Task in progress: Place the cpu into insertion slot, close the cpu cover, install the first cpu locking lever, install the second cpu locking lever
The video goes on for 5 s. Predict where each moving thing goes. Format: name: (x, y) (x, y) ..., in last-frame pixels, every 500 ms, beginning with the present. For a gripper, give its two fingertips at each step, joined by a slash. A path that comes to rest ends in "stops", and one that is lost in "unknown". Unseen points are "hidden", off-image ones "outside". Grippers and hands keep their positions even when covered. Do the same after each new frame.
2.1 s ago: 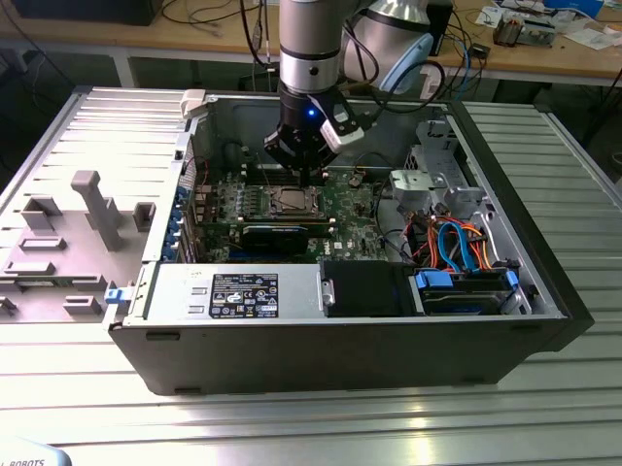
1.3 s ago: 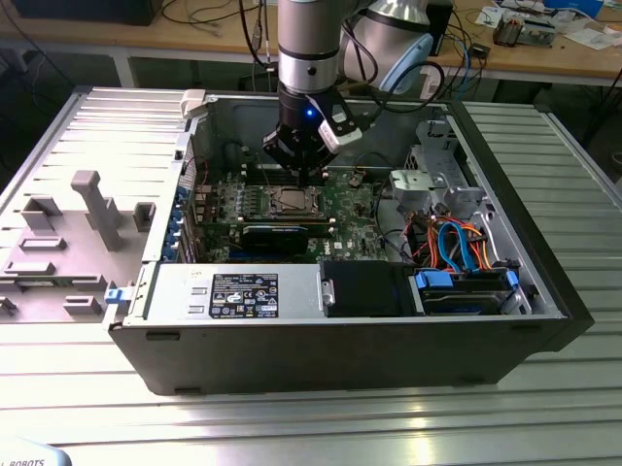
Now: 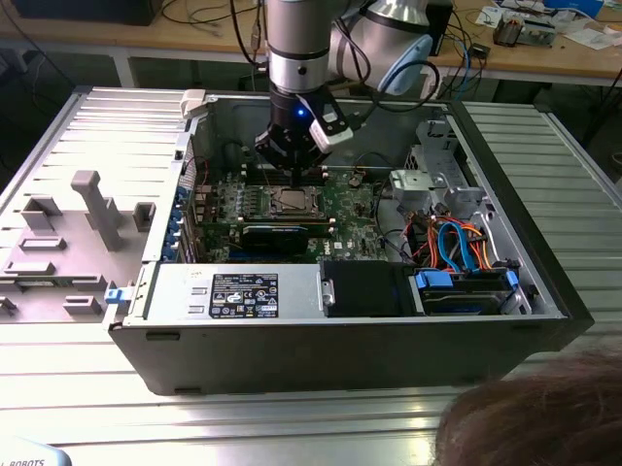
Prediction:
gripper: (296, 186)/(296, 186) (292, 186)/(291, 186) (288, 186)/(288, 186) (283, 186)/(283, 186) (279, 186)/(279, 186) (276, 186)/(275, 186) (272, 186)/(272, 186) (268, 186)/(268, 186) (265, 186)/(265, 186) stops

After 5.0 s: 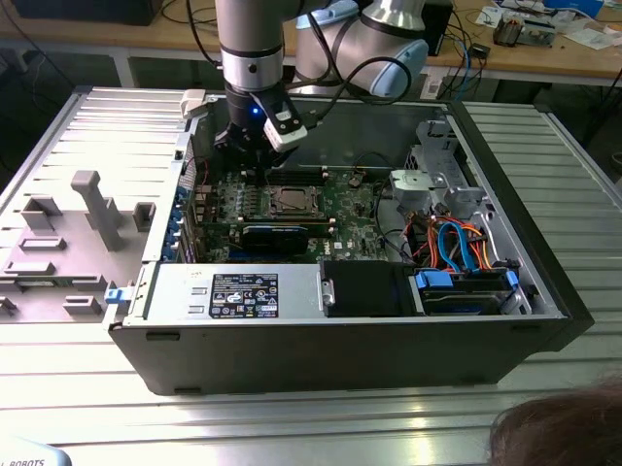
gripper: (261, 186)/(261, 186) (260, 186)/(260, 186) (259, 186)/(259, 186) (257, 186)/(257, 186) (255, 186)/(255, 186) (253, 186)/(253, 186) (251, 186)/(251, 186) (249, 186)/(249, 186) (247, 186)/(246, 186) (244, 186)/(244, 186) (241, 186)/(241, 186)

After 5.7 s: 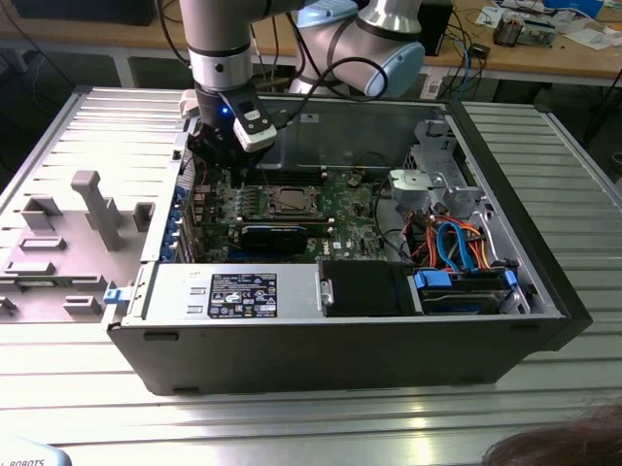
gripper: (237, 186)/(237, 186) (236, 186)/(236, 186) (236, 185)/(236, 185) (236, 185)/(236, 185) (236, 183)/(236, 183) (236, 182)/(236, 182) (239, 184)/(239, 184) (241, 185)/(240, 185) (242, 183)/(242, 183) (245, 181)/(245, 181) (247, 160)/(246, 160)

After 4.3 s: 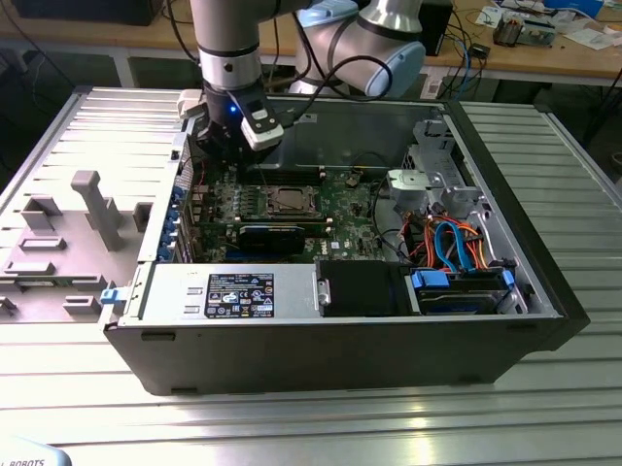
metal cpu locking lever: (260, 170) (260, 170) (260, 170) (260, 170) (260, 170) (262, 170) (266, 169) (269, 169) (276, 172) (285, 177) (285, 177)
gripper: (244, 182)/(244, 182) (246, 163)/(245, 163) (247, 160)/(246, 160) (246, 160)/(246, 160) (249, 160)/(249, 160) (255, 160)/(255, 160) (261, 160)/(261, 160) (265, 160)/(264, 160) (269, 161)/(268, 161) stops

